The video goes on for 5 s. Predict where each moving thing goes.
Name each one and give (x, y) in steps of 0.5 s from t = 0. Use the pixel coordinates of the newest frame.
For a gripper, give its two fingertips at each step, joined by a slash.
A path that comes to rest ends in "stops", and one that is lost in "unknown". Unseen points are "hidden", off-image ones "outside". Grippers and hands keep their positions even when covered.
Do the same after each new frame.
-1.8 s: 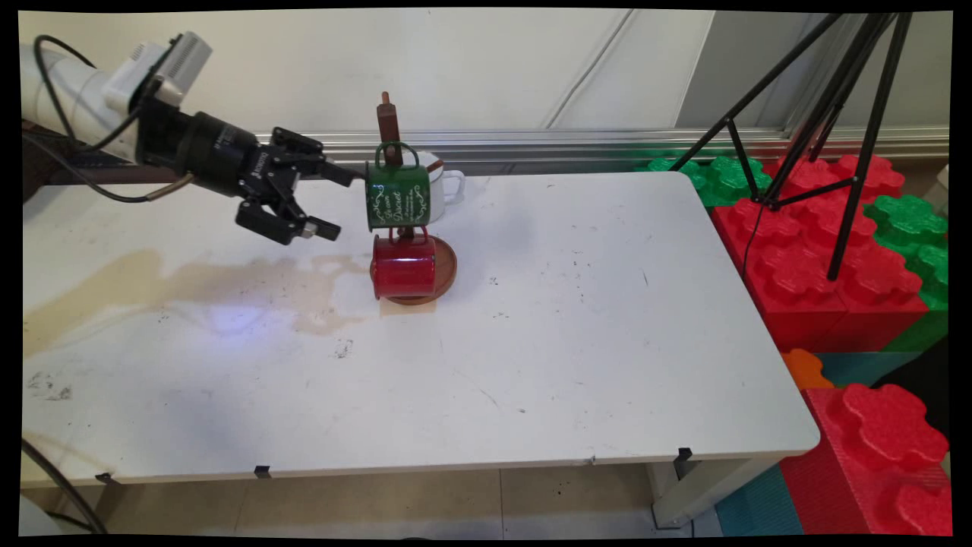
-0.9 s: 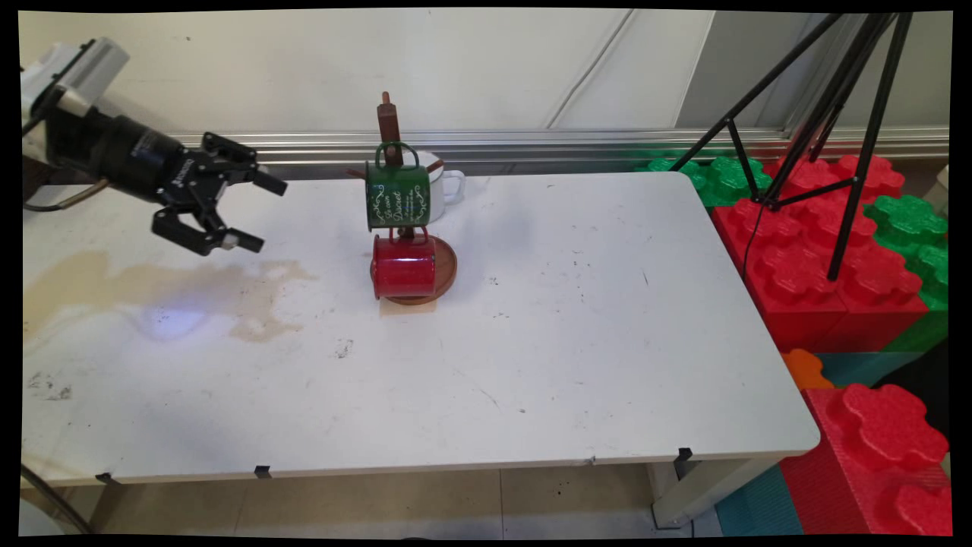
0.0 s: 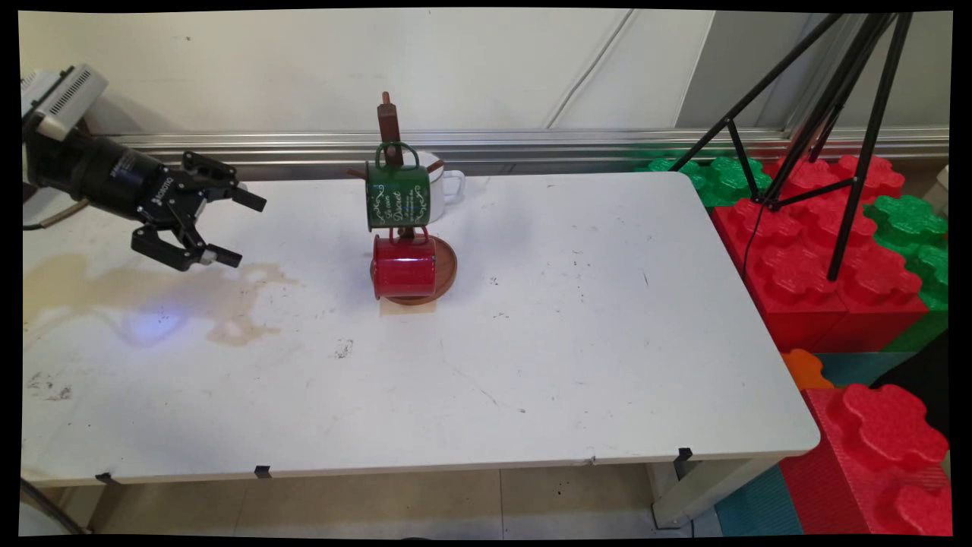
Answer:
robot gripper: (264, 205)/(240, 261) (280, 221)/(257, 275) (298, 238)/(277, 289) (316, 254)/(298, 302) (341, 258)/(329, 302) (357, 257)/(348, 297) (372, 257)/(366, 293) (384, 258)/(379, 291) (393, 261)/(390, 294) (399, 266)/(399, 294) (404, 272)/(407, 293)

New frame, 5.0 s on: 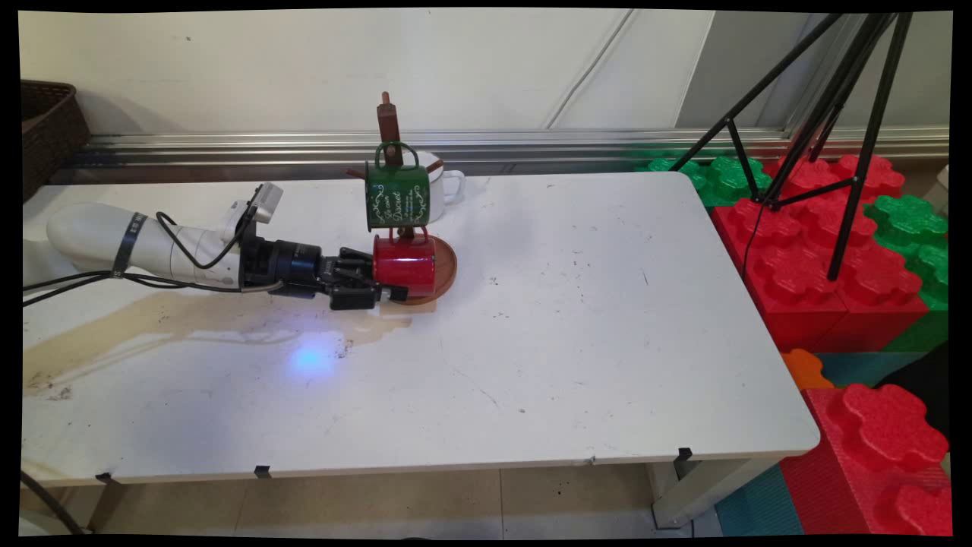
red mug: (404, 264) (404, 263) (404, 262) (401, 265) (397, 273) (389, 282) (369, 286) (335, 284) (298, 280) (255, 271) (229, 273)
robot gripper: (404, 272)/(407, 293) (404, 274)/(407, 289) (404, 276)/(407, 285) (400, 282)/(403, 290) (397, 291)/(399, 300) (389, 303)/(390, 312) (368, 309)/(367, 318) (332, 308)/(330, 316) (292, 305)/(289, 313) (247, 298)/(244, 304) (220, 302)/(216, 308)

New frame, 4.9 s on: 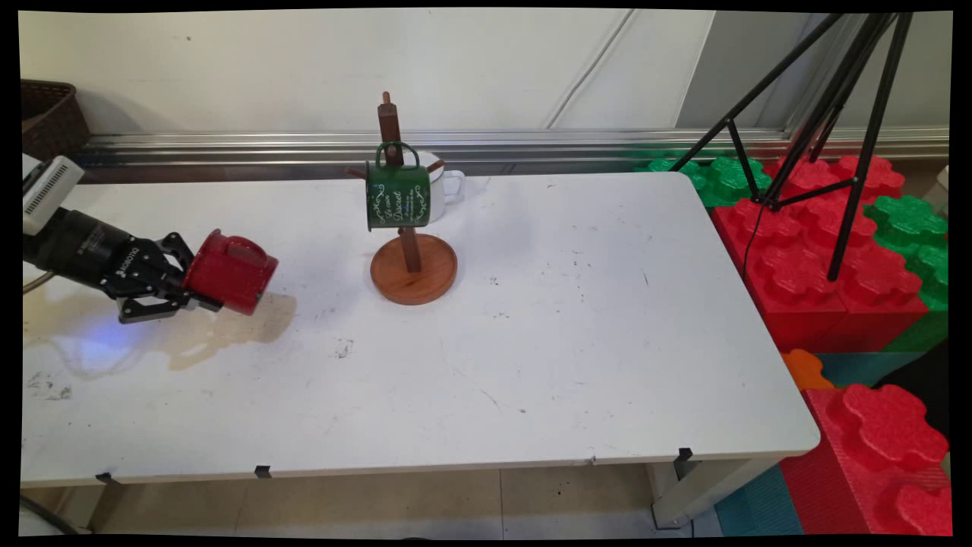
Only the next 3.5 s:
red mug: (231, 272) (216, 280) (204, 287) (196, 294) (188, 300) (184, 308) (180, 316) (178, 321)
robot gripper: (222, 301)/(219, 307) (205, 307)/(202, 312) (193, 313)/(190, 317) (185, 320)/(182, 325) (174, 324)/(170, 331) (168, 314)/(156, 341) (161, 304)/(143, 352) (158, 299)/(135, 357)

